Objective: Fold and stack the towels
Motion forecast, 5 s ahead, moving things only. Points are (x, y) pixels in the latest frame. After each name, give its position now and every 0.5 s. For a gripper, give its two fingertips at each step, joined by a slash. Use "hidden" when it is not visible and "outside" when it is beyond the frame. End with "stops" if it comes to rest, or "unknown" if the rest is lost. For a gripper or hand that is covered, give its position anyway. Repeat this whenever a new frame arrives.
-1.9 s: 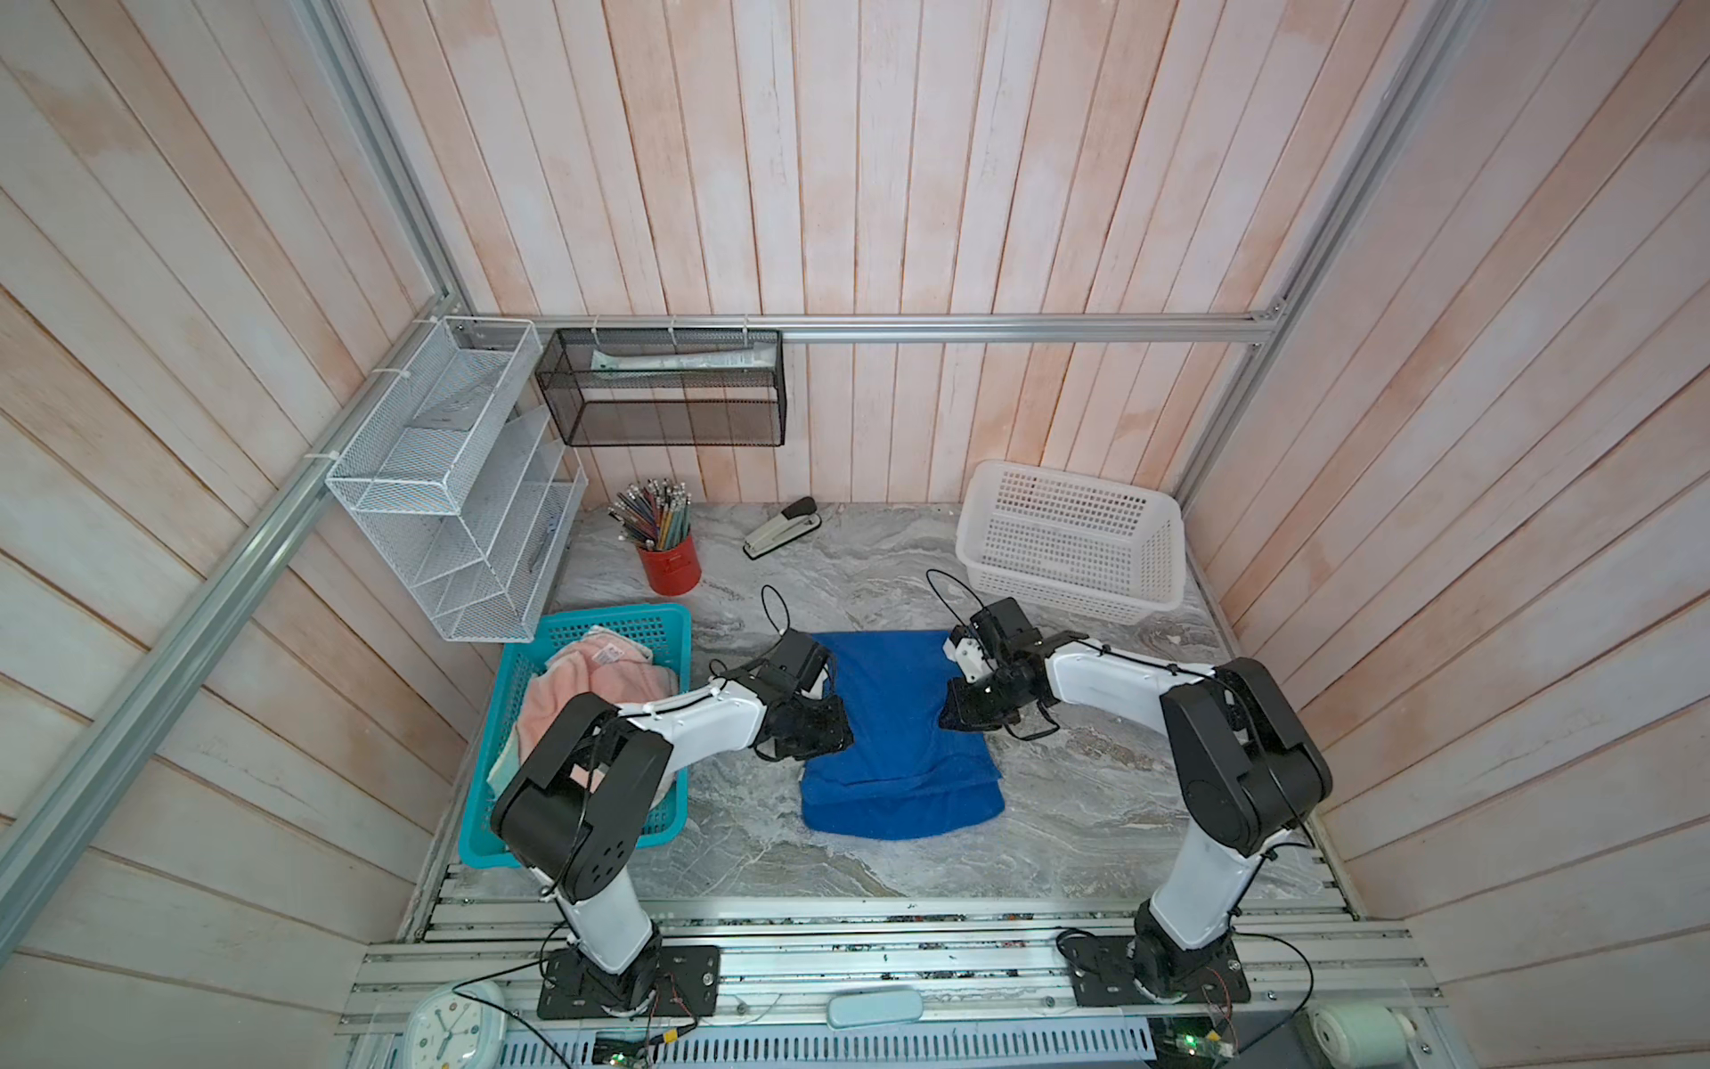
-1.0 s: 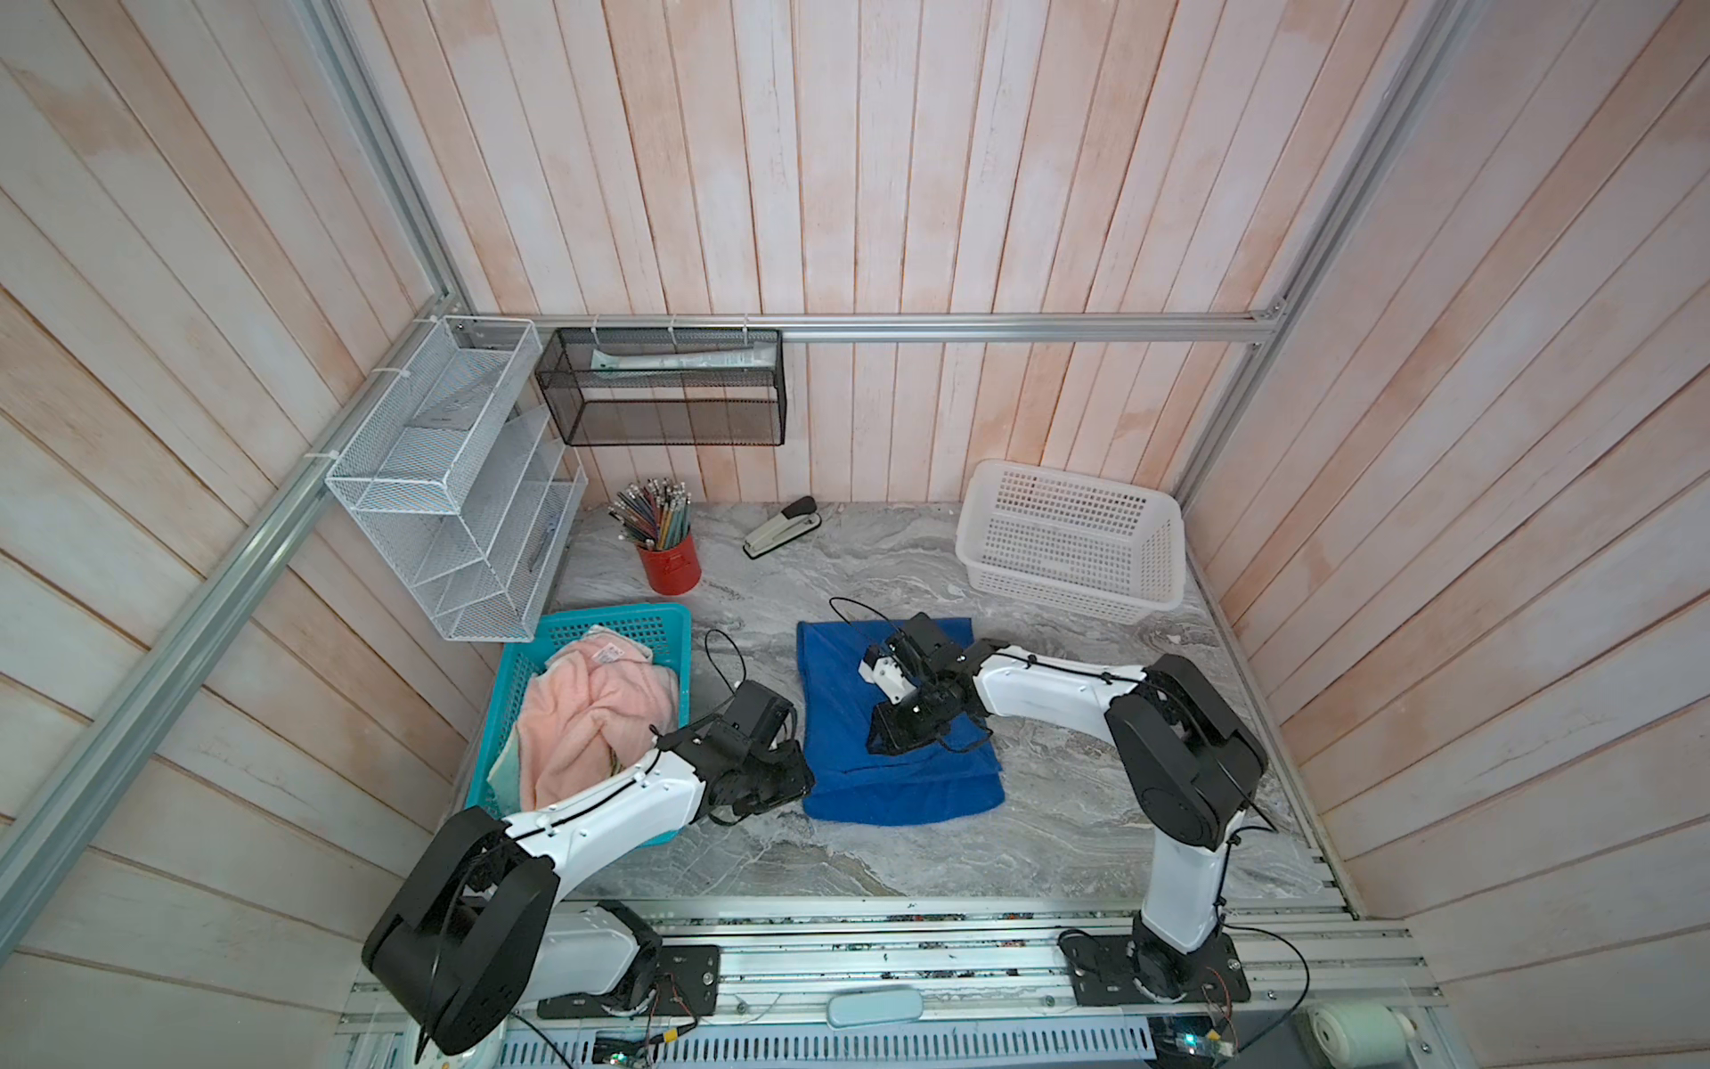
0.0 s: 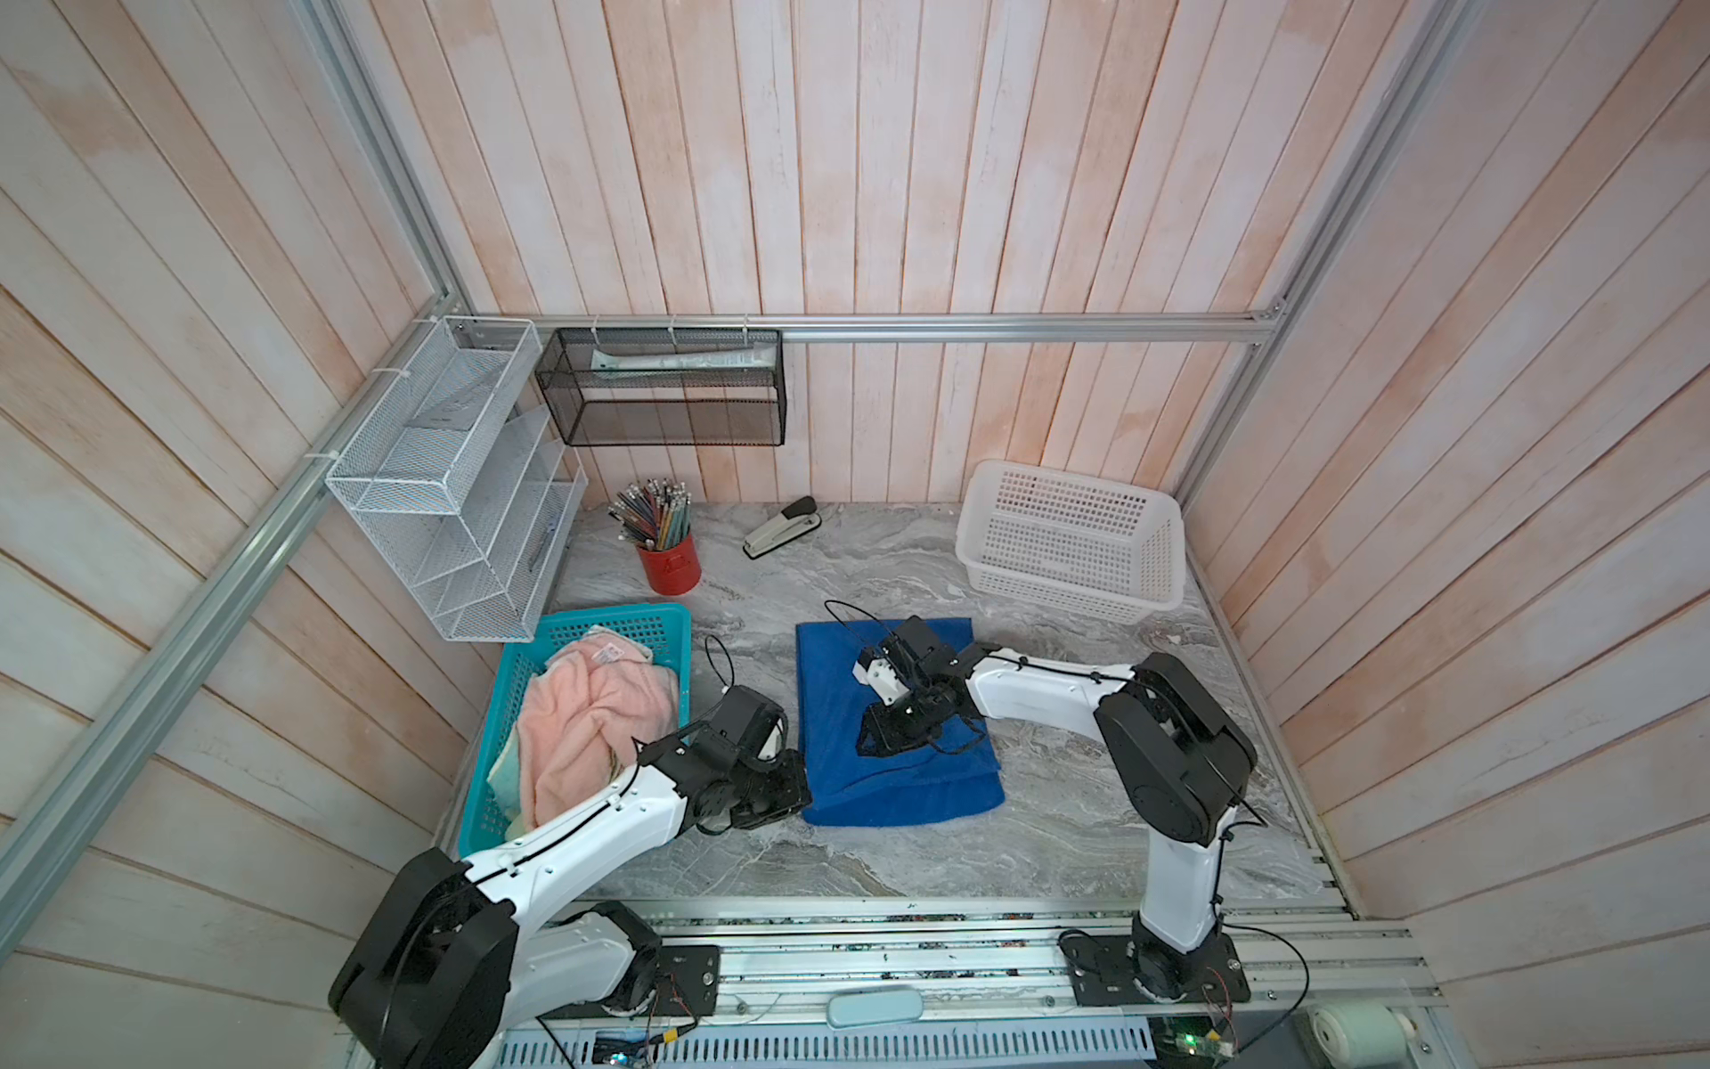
left gripper: (804, 804)/(810, 791) (799, 817)/(804, 806) (801, 806)/(807, 796) (806, 796)/(811, 786) (824, 782)/(829, 771) (814, 712)/(819, 699) (810, 678)/(816, 666) (808, 653)/(814, 644) (805, 640)/(809, 632) (799, 643)/(802, 635) (793, 633)/(796, 625)
right gripper: (863, 756)/(855, 748) (951, 759)/(946, 751) (975, 782)/(969, 774) (982, 799)/(977, 791) (971, 790)/(965, 781) (977, 757)/(969, 745) (968, 712)/(961, 700) (956, 663)/(950, 653) (949, 635)/(943, 627) stops

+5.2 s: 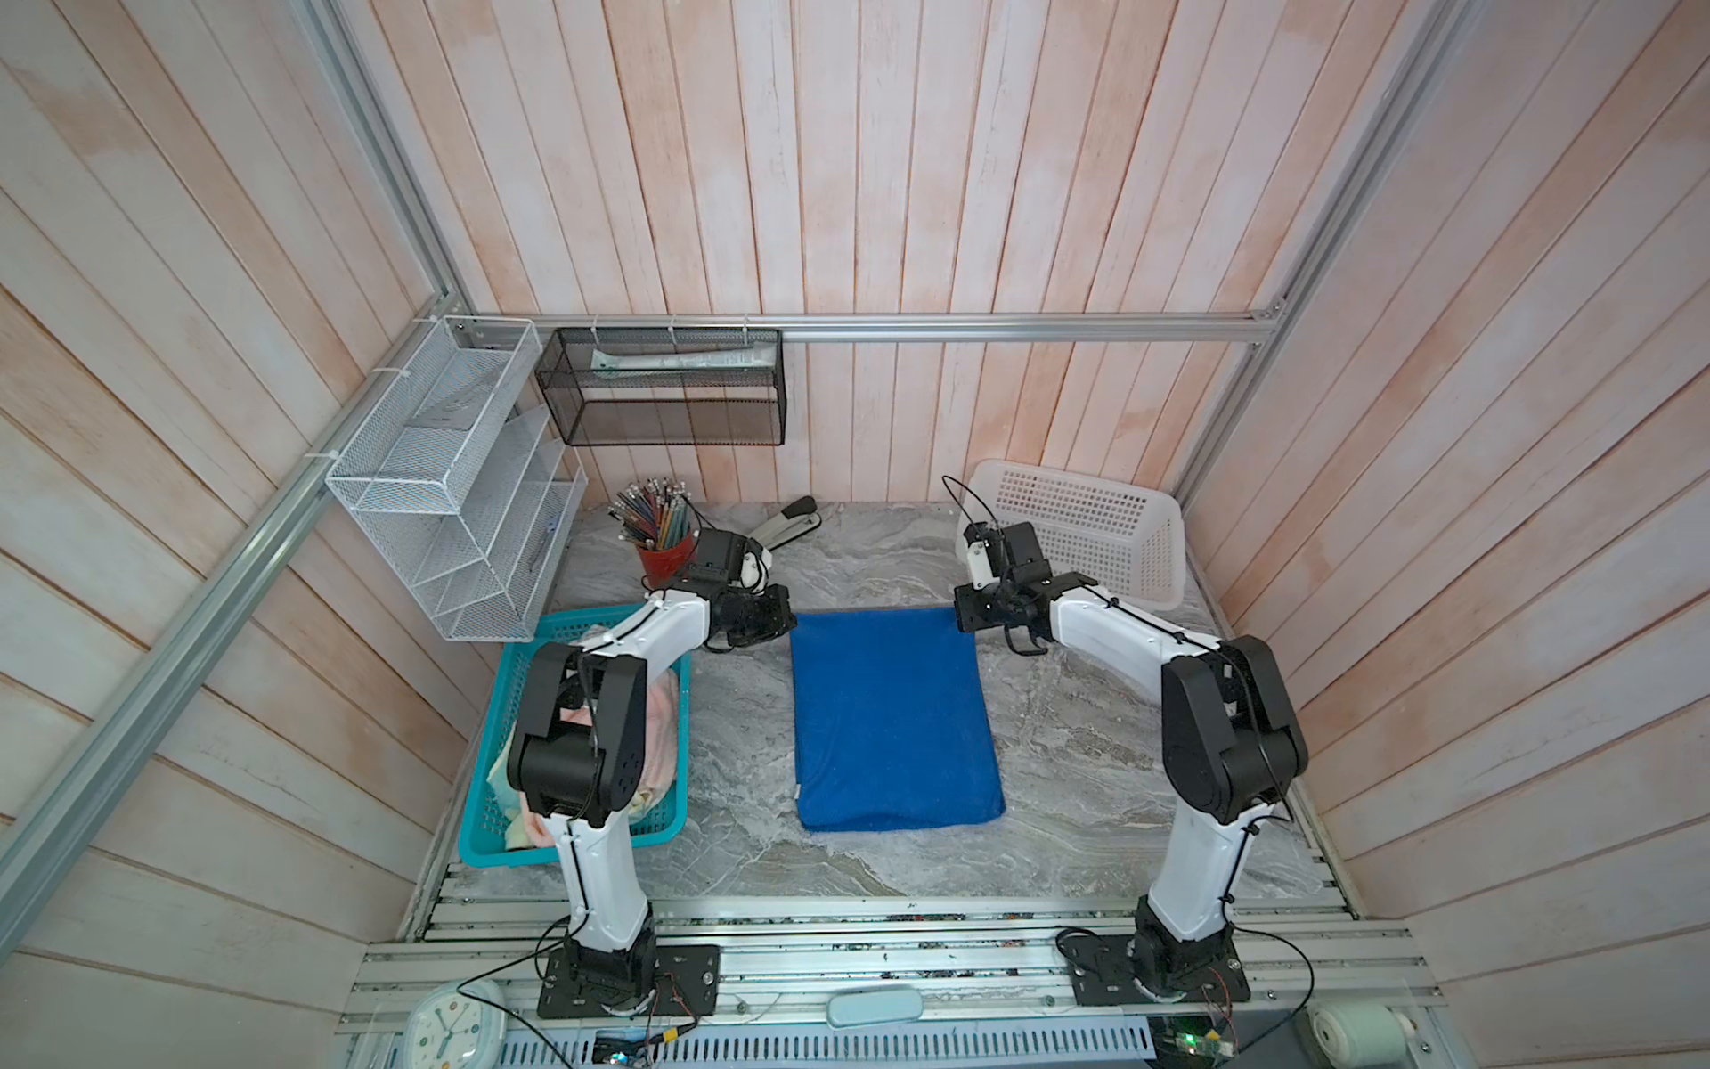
blue towel: (892, 722) (894, 743) (895, 760) (895, 770) (895, 777) (895, 778) (889, 778) (910, 631) (924, 549) (916, 617) (912, 641)
white plastic basket: (1071, 540) (1071, 540) (1071, 540) (1071, 540) (1071, 540) (1071, 540) (1071, 540) (1071, 540) (1056, 555) (1017, 594) (1001, 621)
left gripper: (791, 625)/(794, 617) (791, 702)/(794, 694) (789, 754)/(791, 746) (787, 802)/(792, 794) (788, 812)/(798, 800) (859, 790)/(870, 777) (889, 790)/(898, 779) (854, 760)/(864, 750) (828, 733)/(840, 722) (835, 721)/(848, 710) (836, 712)/(849, 701)
right gripper: (959, 625)/(957, 615) (972, 699)/(970, 688) (986, 738)/(982, 727) (1001, 772)/(996, 761) (1002, 783)/(993, 768) (978, 787)/(970, 775) (955, 780)/(950, 771) (960, 617)/(957, 607) (963, 531)/(960, 521) (954, 615)/(950, 606) (954, 631)/(949, 622)

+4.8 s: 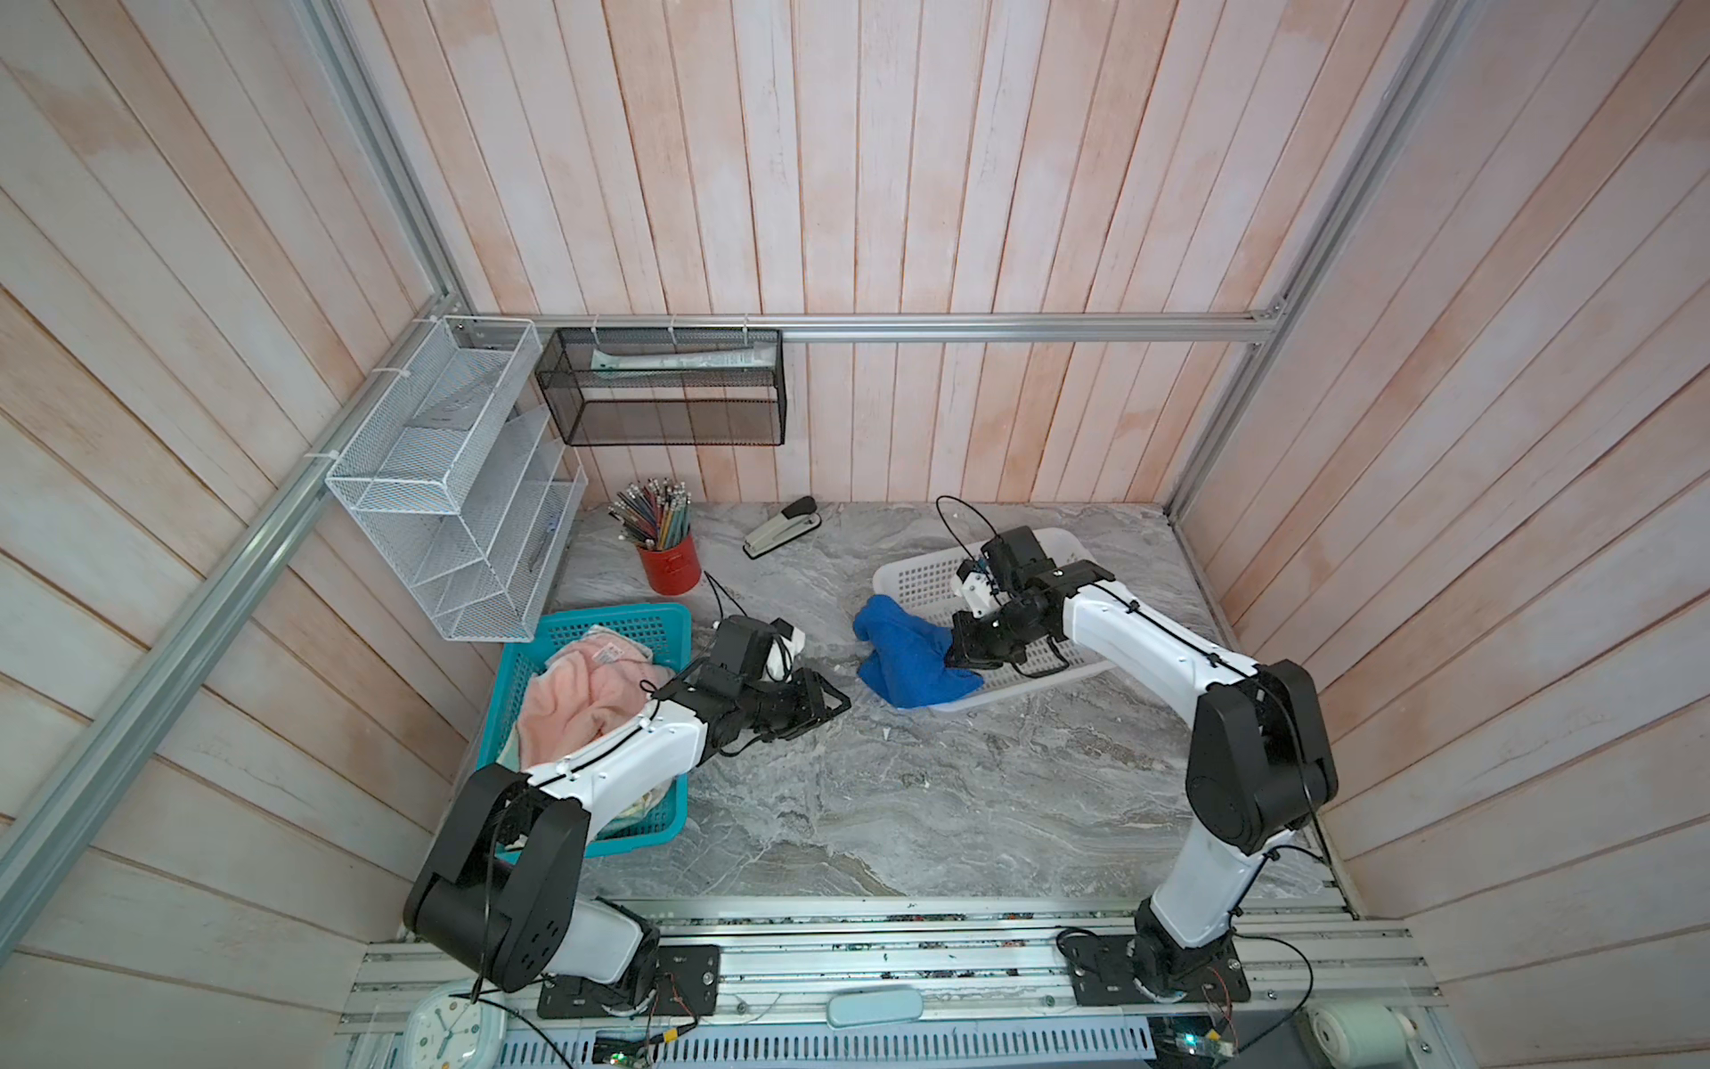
blue towel: (911, 657) (913, 617) (942, 624) (940, 634) (919, 636) (932, 628) (951, 633) (972, 639) (992, 644) (1006, 644) (1018, 636)
white plastic basket: (994, 617) (1012, 626) (1024, 619) (1030, 615) (1021, 631) (1021, 631) (1034, 631) (1037, 626) stops
left gripper: (839, 714)/(852, 703) (832, 709)/(843, 698) (831, 710)/(842, 700) (848, 664)/(859, 651) (858, 591)/(868, 577) (884, 575)/(895, 564) (892, 583)/(903, 575) (901, 586)/(909, 578) stops
right gripper: (949, 665)/(943, 657) (962, 579)/(956, 568) (1012, 598)/(1006, 587) (995, 647)/(990, 637) (965, 612)/(959, 601) (997, 607)/(991, 596) (1018, 625)/(1013, 615) (1029, 623)/(1024, 613) (1041, 621)/(1035, 611) (1051, 612)/(1046, 603) (1063, 601)/(1058, 591)

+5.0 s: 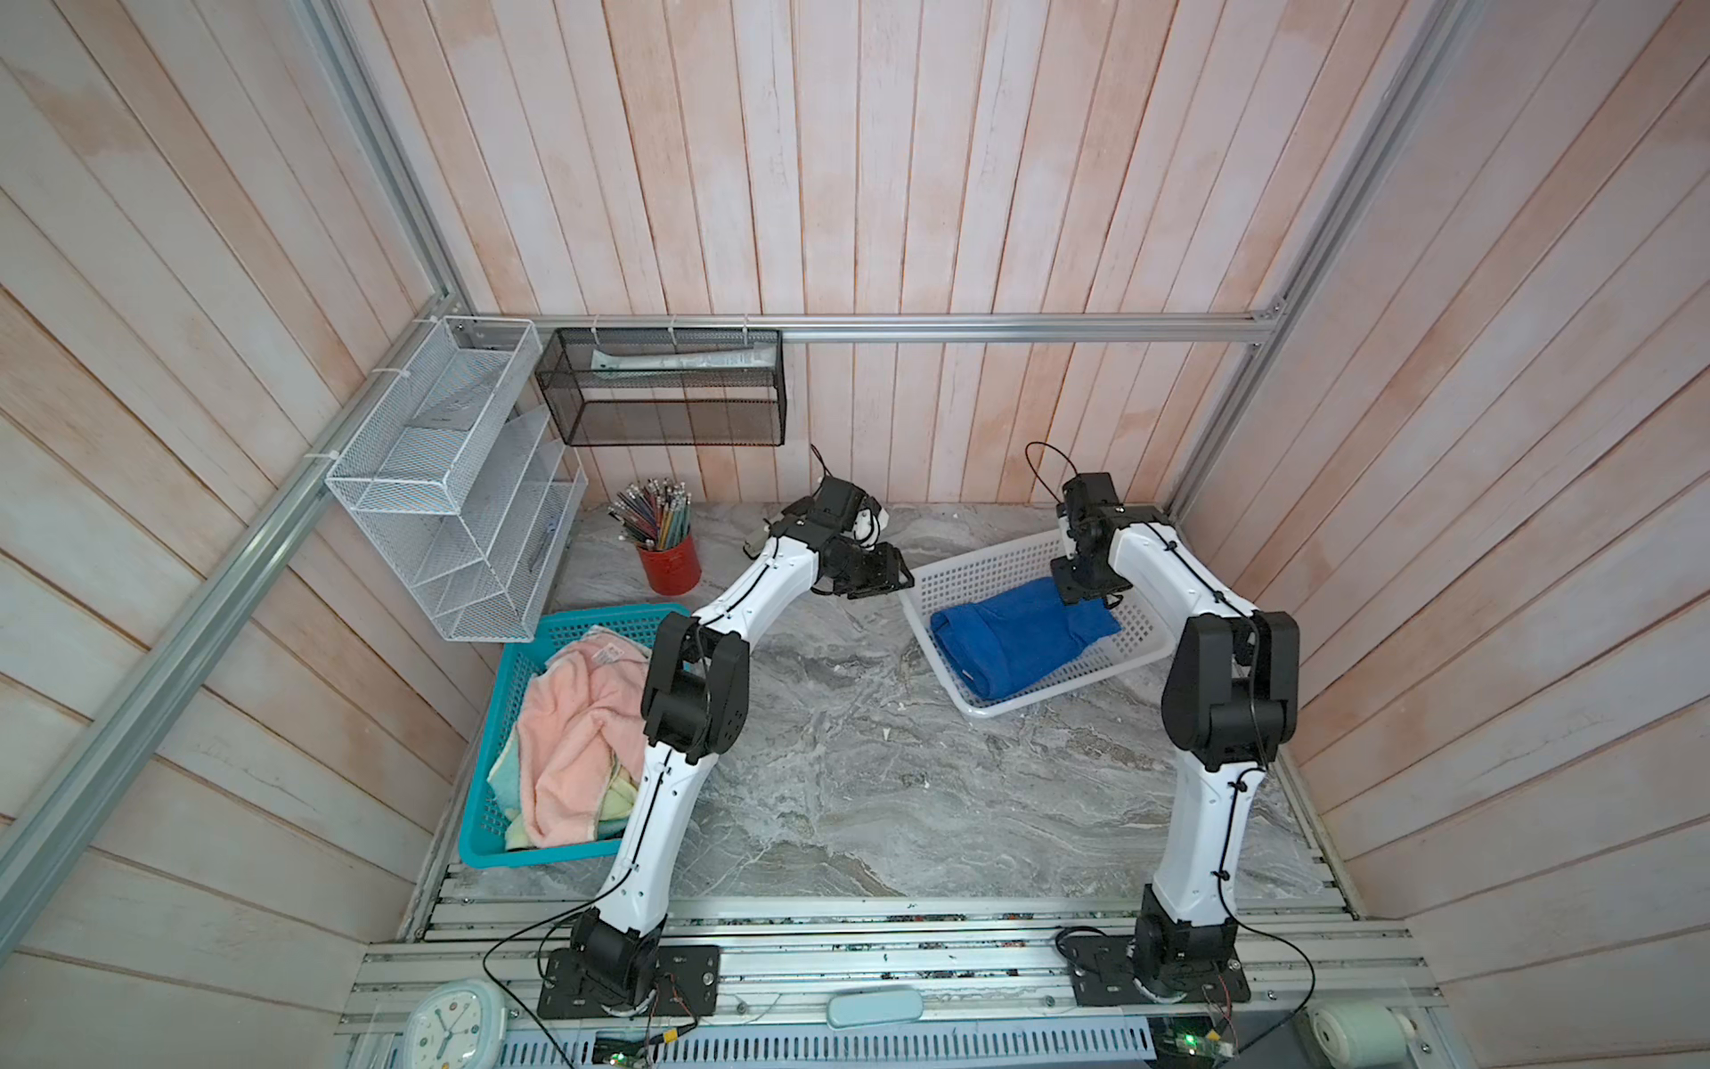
blue towel: (1018, 636) (1018, 636) (1021, 631) (1015, 593) (1011, 558) stops
white plastic basket: (1039, 617) (1034, 620) (1034, 620) (1023, 580) (1013, 545) stops
pink towel: (588, 727) (588, 727) (593, 738) (597, 734) (610, 687) (687, 670) (805, 690) (922, 711) stops
left gripper: (908, 585)/(914, 577) (890, 534)/(898, 524) (631, 673)/(639, 657) (627, 714)/(637, 699) (632, 651)/(641, 639) (694, 629)/(702, 618) (791, 679)/(798, 669) (887, 730)/(895, 719) (895, 714)/(903, 703) (868, 657)/(874, 649) (856, 703)/(862, 695)
right gripper: (1063, 601)/(1058, 591) (1047, 631)/(1039, 620) (983, 791)/(970, 770) (997, 701)/(989, 684) (994, 632)/(985, 614) (992, 635)/(982, 618) (997, 678)/(988, 665) (1002, 722)/(994, 711) (991, 722)/(983, 711) (1010, 746)/(1002, 735) (1009, 715)/(1002, 703)

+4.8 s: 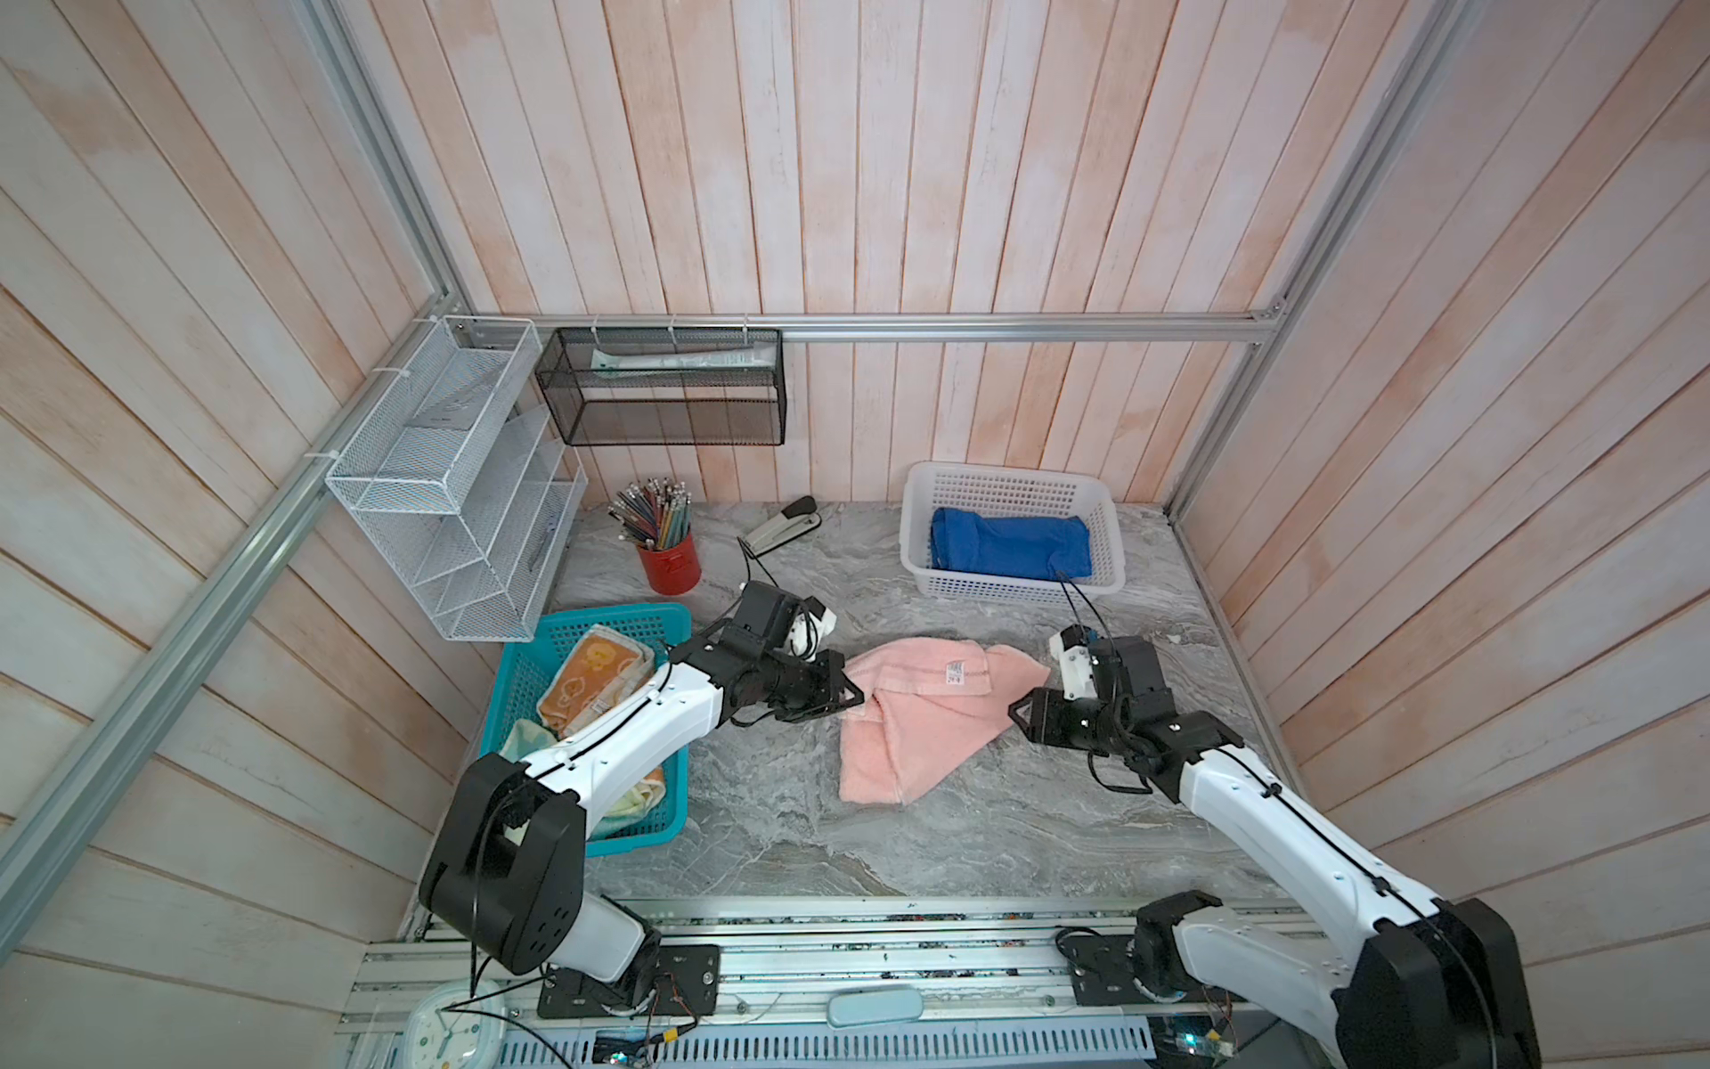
pink towel: (927, 711) (923, 711) (918, 711) (936, 665) (970, 605) (969, 594) (1005, 566) (998, 592) (916, 643) (873, 706) (874, 738)
left gripper: (858, 703)/(863, 695) (854, 704)/(860, 696) (851, 705)/(856, 697) (859, 631)/(864, 621) (848, 526)/(852, 516) (832, 473)/(834, 461) (842, 457)/(844, 446) (832, 430)/(835, 420) (791, 441)/(794, 430) (774, 541)/(776, 532) (788, 685)/(791, 677)
right gripper: (1015, 722)/(1007, 708) (1000, 706)/(993, 695) (984, 690)/(978, 681) (1033, 595)/(1031, 585) (1166, 492)/(1170, 481) (1215, 437)/(1222, 426) (1335, 415)/(1345, 402) (1287, 401)/(1296, 389) (1104, 419)/(1107, 408) (1009, 528)/(1007, 517) (993, 671)/(989, 662)

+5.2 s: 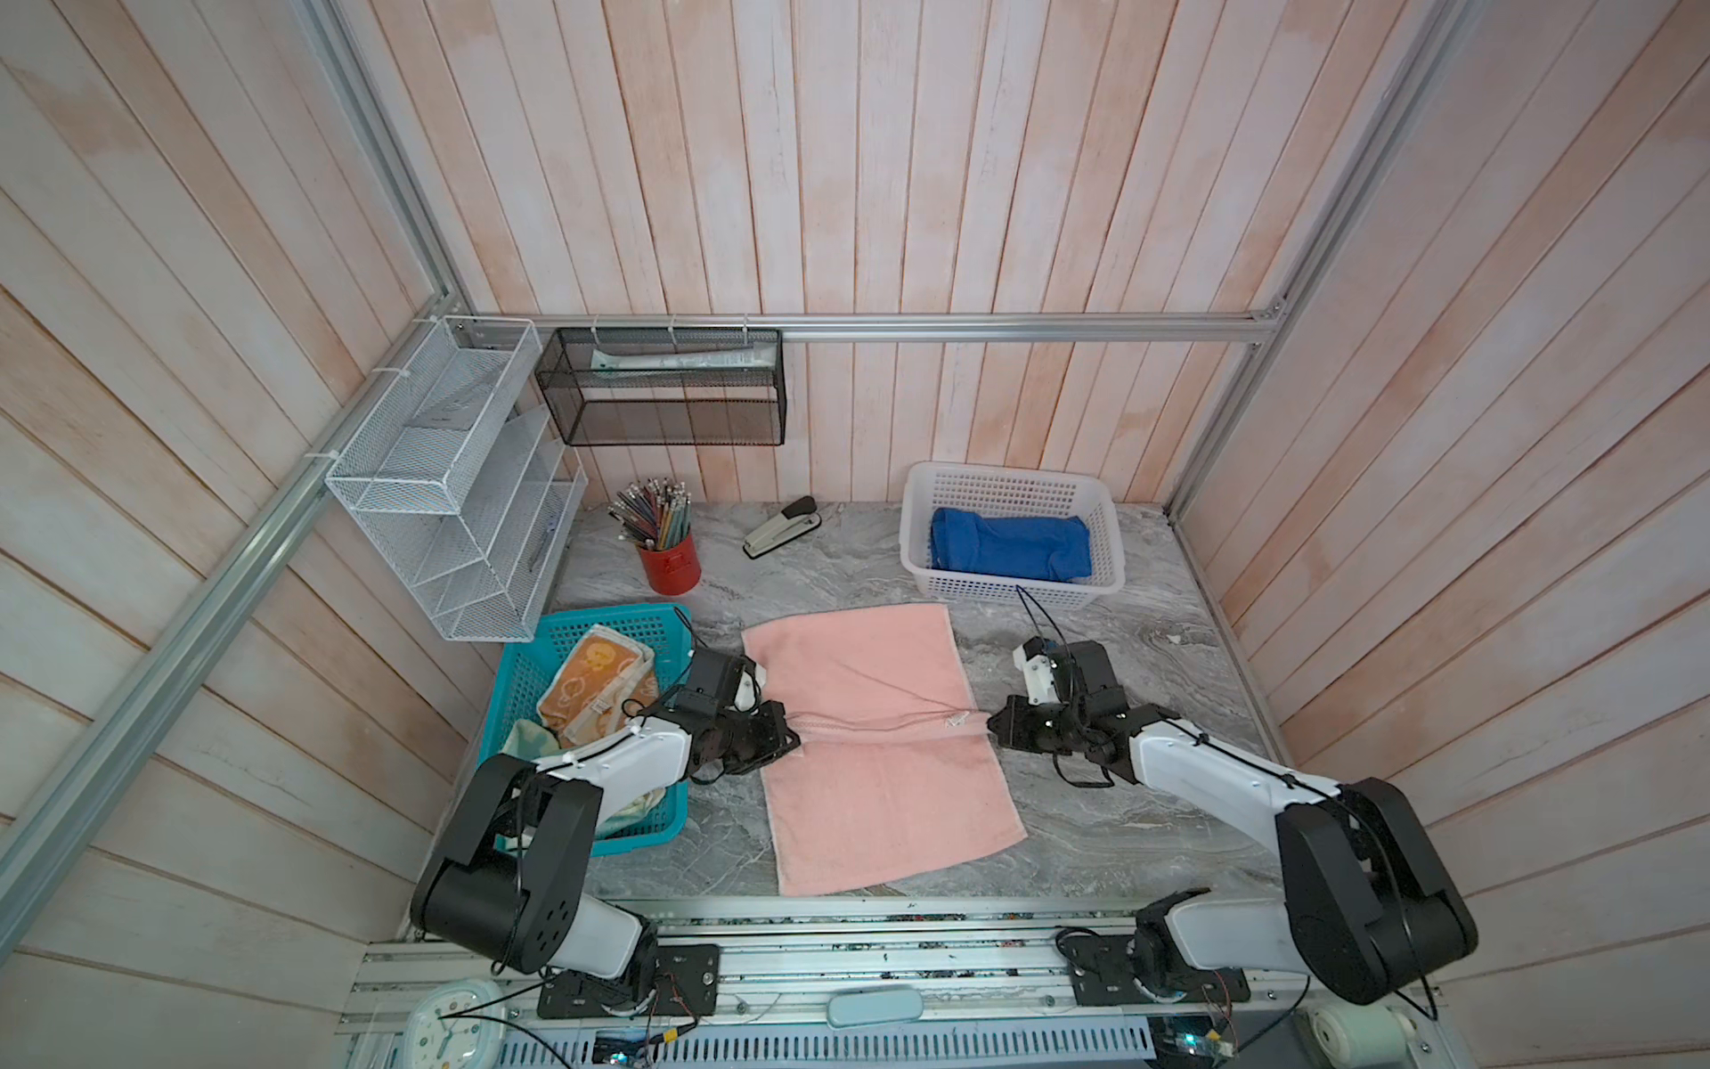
left gripper: (796, 746)/(799, 738) (792, 753)/(795, 745) (789, 761)/(791, 753) (786, 776)/(789, 768) (786, 822)/(790, 814) (810, 791)/(815, 783) (796, 732)/(799, 724) (794, 820)/(799, 812) (798, 773)/(804, 765) (799, 843)/(804, 835) (810, 762)/(815, 754)
right gripper: (991, 730)/(986, 722) (988, 736)/(983, 728) (986, 743)/(980, 735) (984, 755)/(978, 747) (985, 790)/(980, 782) (1005, 772)/(1002, 764) (1002, 727)/(999, 719) (1013, 794)/(1010, 786) (1029, 739)/(1025, 729) (1009, 814)/(1005, 805) (1018, 743)/(1015, 735)

